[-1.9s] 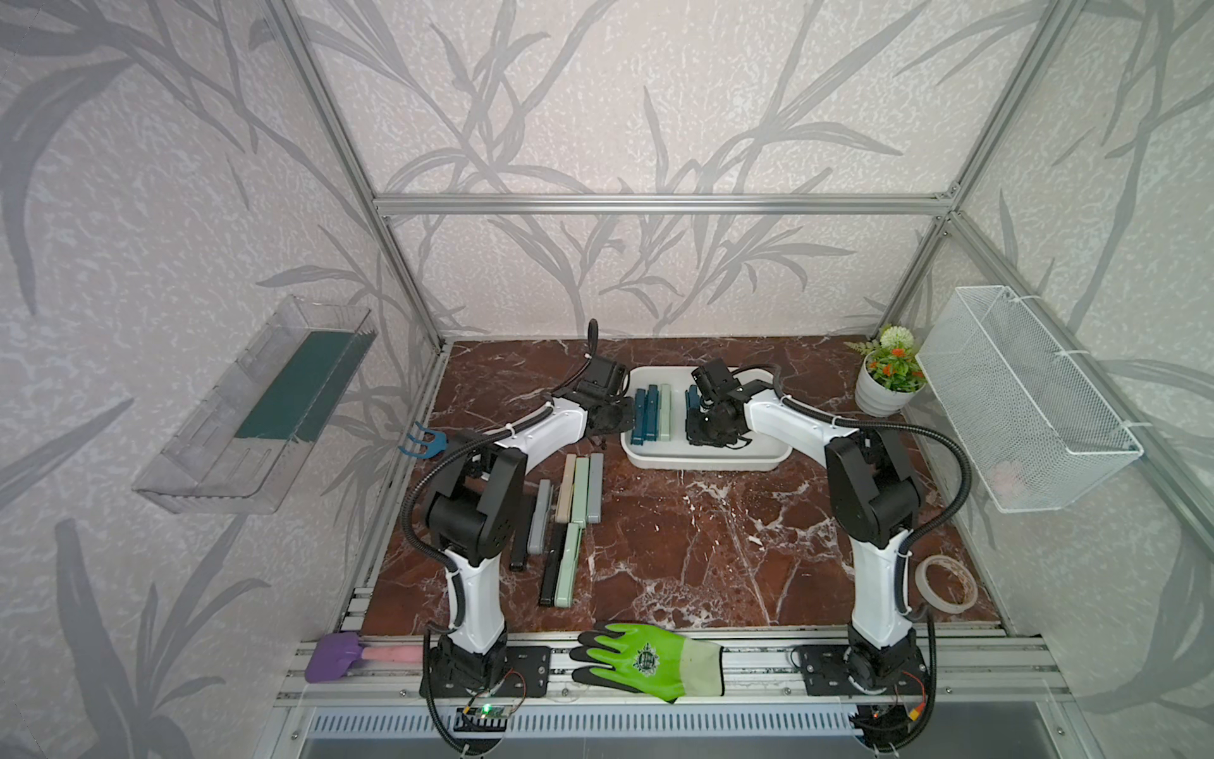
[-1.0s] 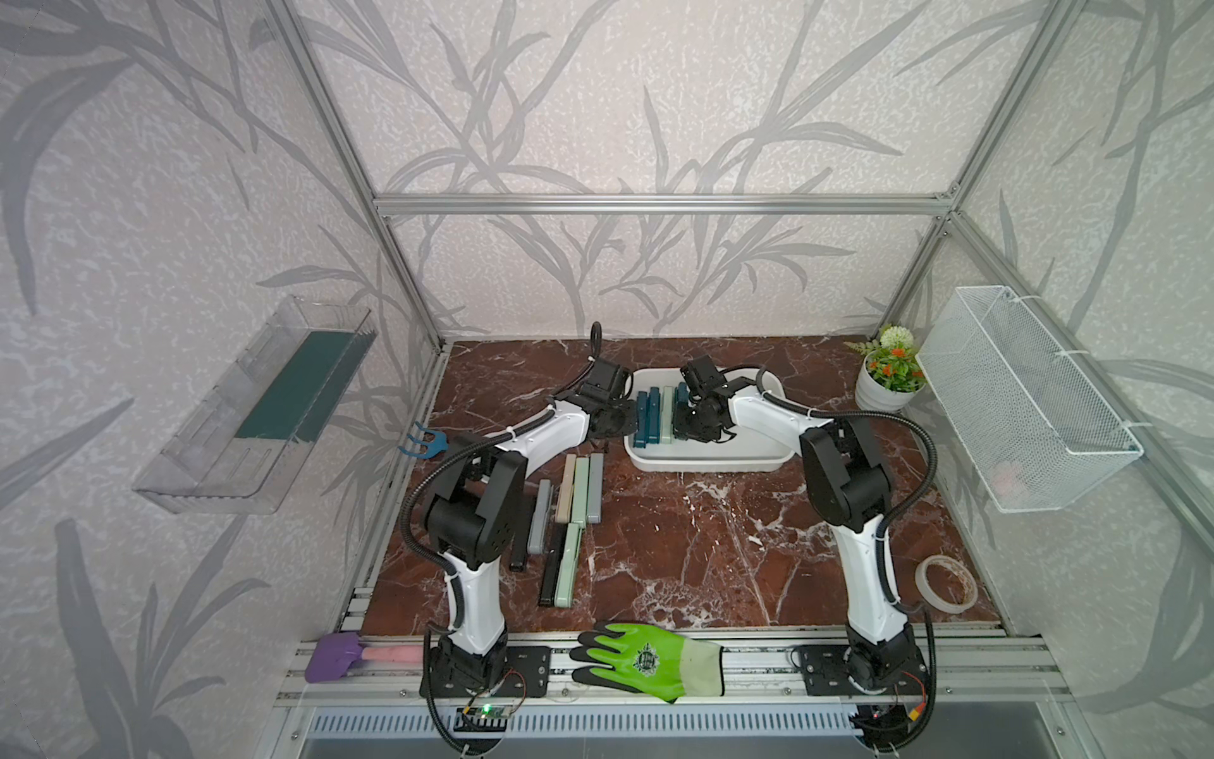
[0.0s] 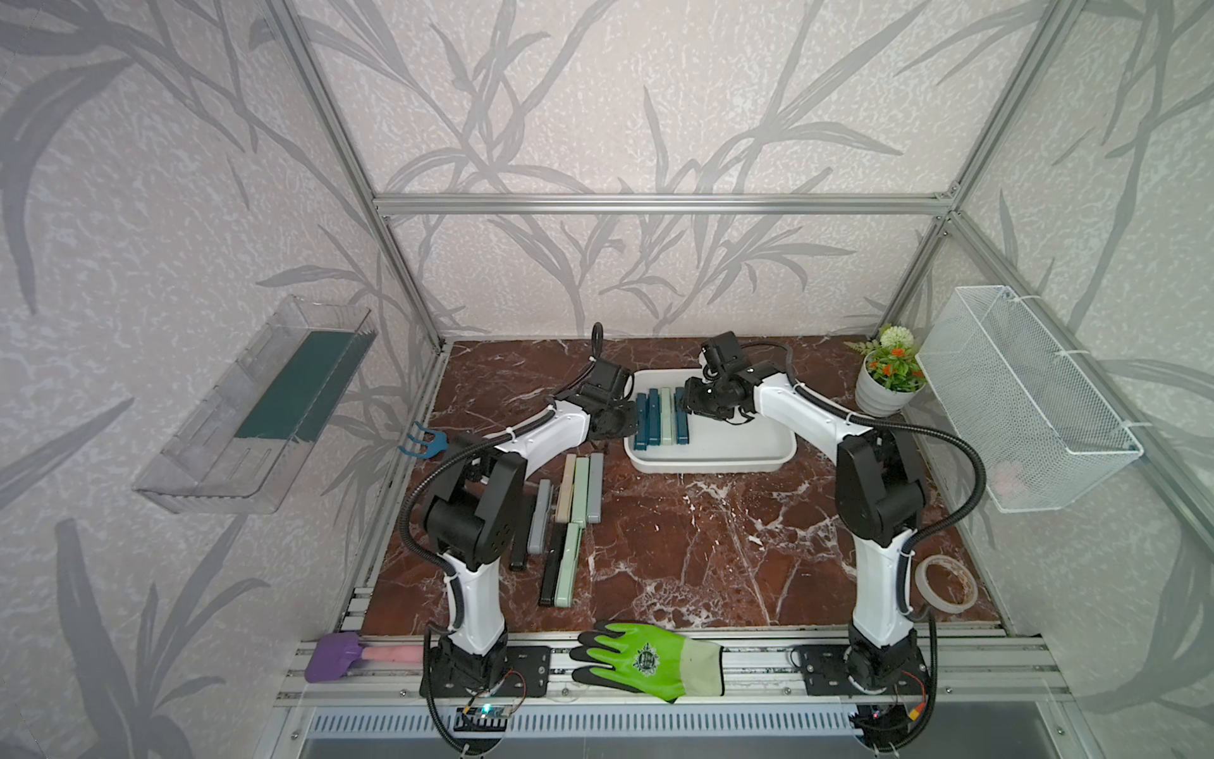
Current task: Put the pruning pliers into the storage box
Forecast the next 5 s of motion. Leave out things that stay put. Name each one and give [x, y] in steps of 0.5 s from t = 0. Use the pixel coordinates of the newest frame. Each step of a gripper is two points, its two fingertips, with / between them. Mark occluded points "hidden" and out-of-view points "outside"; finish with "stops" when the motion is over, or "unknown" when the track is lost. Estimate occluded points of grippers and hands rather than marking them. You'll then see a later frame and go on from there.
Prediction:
left gripper: [624, 419]/[634, 419] [611, 443]/[625, 444] [599, 466]/[617, 469] [586, 490]/[609, 493] [588, 490]/[611, 493] [588, 490]/[610, 493] [588, 490]/[609, 493] [588, 490]/[608, 493] [588, 491]/[605, 493] [590, 491]/[605, 493] [613, 451]/[628, 454]
right gripper: [685, 404]/[704, 404] [715, 407]/[732, 407] [746, 409]/[759, 409] [776, 412]/[787, 412] stops

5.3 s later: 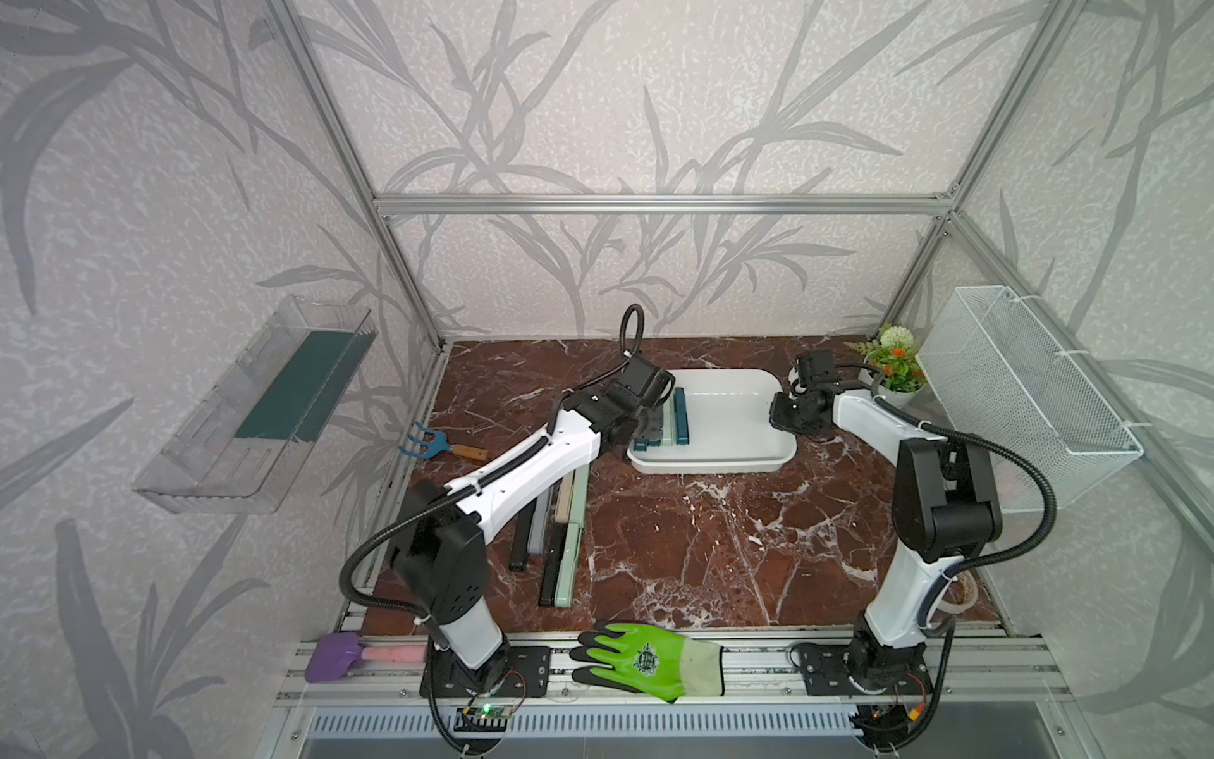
left gripper: [630, 421]/[645, 425] [698, 398]/[713, 402] [704, 404]/[719, 406] [699, 410]/[714, 412] [689, 409]/[705, 411] [685, 408]/[703, 410] [688, 401]/[707, 403] [629, 410]/[648, 413] [586, 445]/[605, 449] [579, 476]/[599, 480] [578, 484]/[597, 488]

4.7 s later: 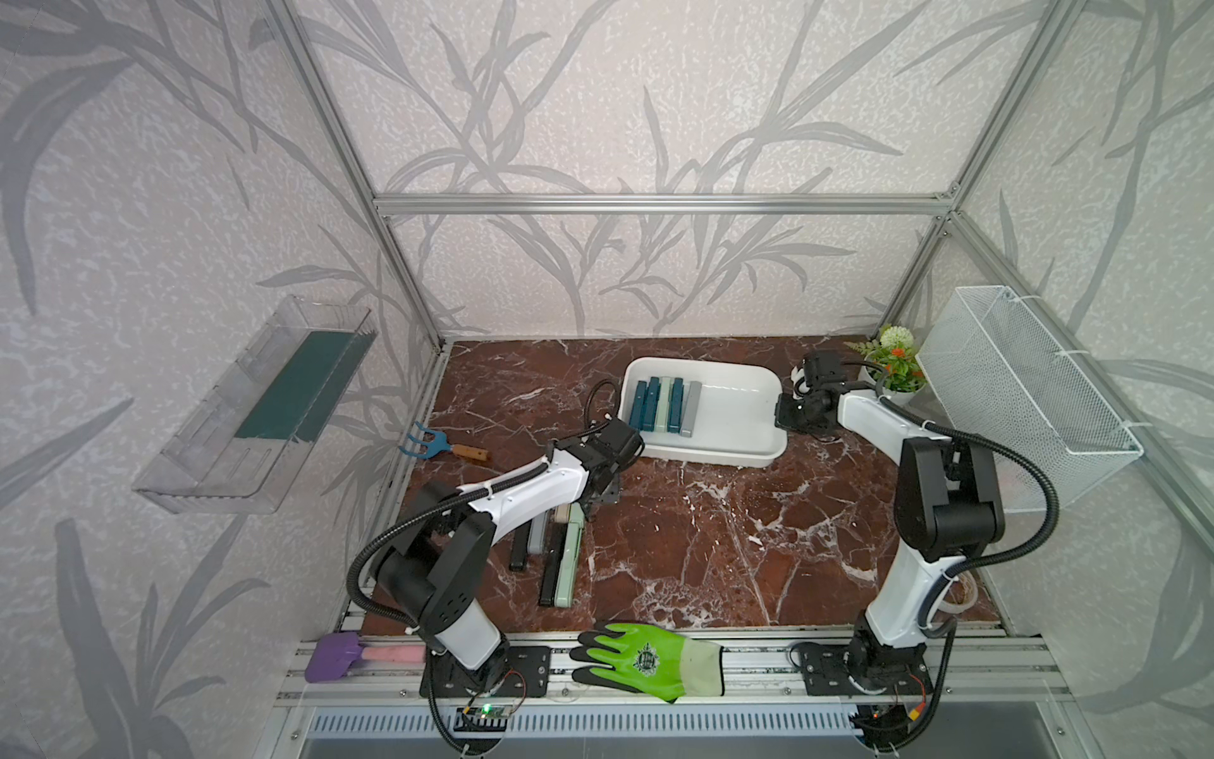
light green pruning pliers: [580, 490] [580, 490] [580, 490] [600, 470] [622, 448] [674, 406] [714, 403] [712, 412] [701, 412] stops
left gripper: [579, 482]/[599, 486] [577, 486]/[595, 489] [575, 491]/[590, 493] [593, 472]/[608, 474] [614, 449]/[629, 452] [667, 405]/[682, 408] [706, 403]/[721, 407] [705, 411]/[720, 414] [694, 408]/[709, 410] [692, 410]/[711, 412] [688, 400]/[707, 402]

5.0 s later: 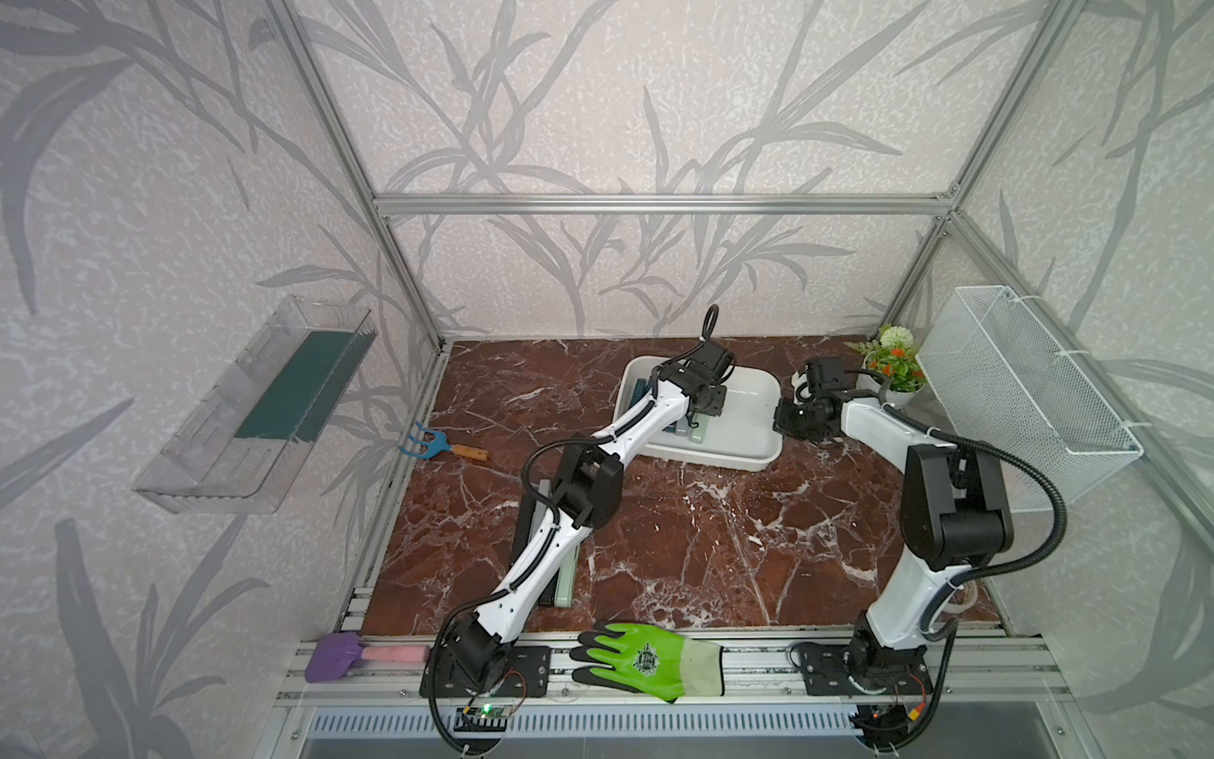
beige pruning pliers: hidden [565, 488] [565, 488] [565, 488] [565, 488] [568, 486] [574, 483] [601, 439] [697, 408] [729, 412] [719, 416]
left gripper: [692, 402]/[711, 404] [624, 366]/[643, 368] [561, 454]/[582, 455] [560, 474]/[581, 476] [560, 484]/[579, 486] [561, 485]/[578, 487] [566, 484]/[582, 486] [593, 441]/[608, 443] [689, 409]/[704, 413] [722, 413]/[737, 417] [711, 415]/[726, 419]

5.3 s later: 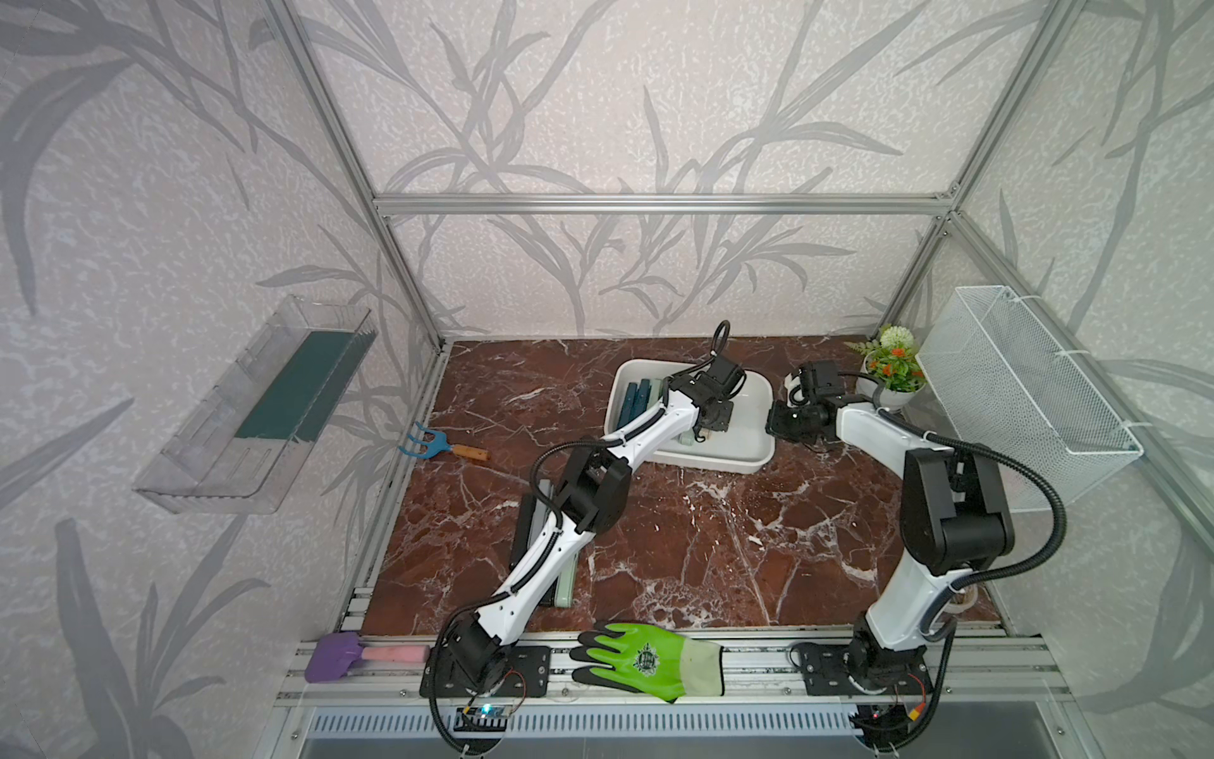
left gripper: [702, 414]/[717, 417] [697, 412]/[715, 416] [694, 407]/[713, 411] [662, 385]/[682, 387] [570, 400]/[591, 402] [524, 484]/[546, 487] [536, 532]/[559, 538] [553, 563]/[577, 570] [558, 573]/[582, 578] [558, 573]/[580, 576] [569, 571]/[586, 573]

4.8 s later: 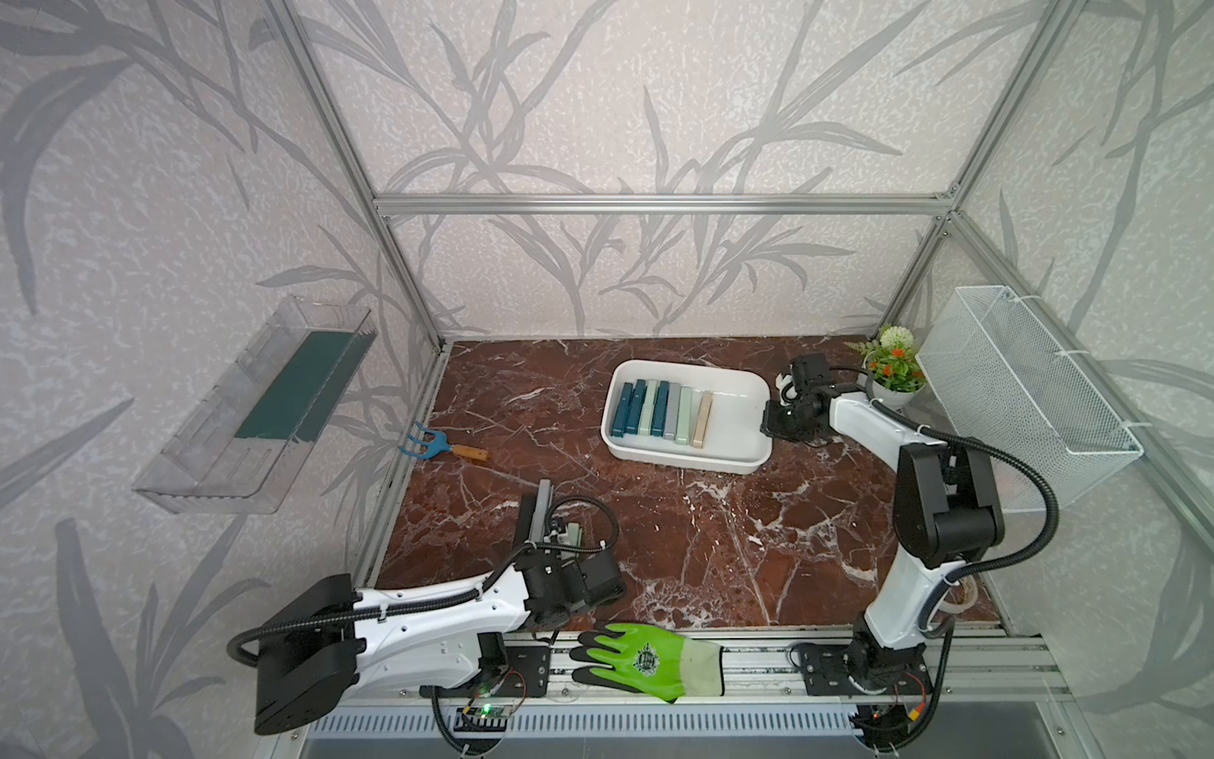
light green pruning pliers: [569, 564] hidden hidden hidden hidden [717, 412] [714, 413] [709, 414] stops
left gripper: [560, 573]/[577, 575] [582, 567]/[599, 571] [593, 548]/[610, 552] [623, 482]/[638, 490] [688, 415]/[704, 421] [706, 414]/[721, 418] [706, 414]/[721, 417] [702, 414]/[717, 418] [698, 416]/[714, 419] [699, 410]/[718, 414] [666, 398]/[685, 402]

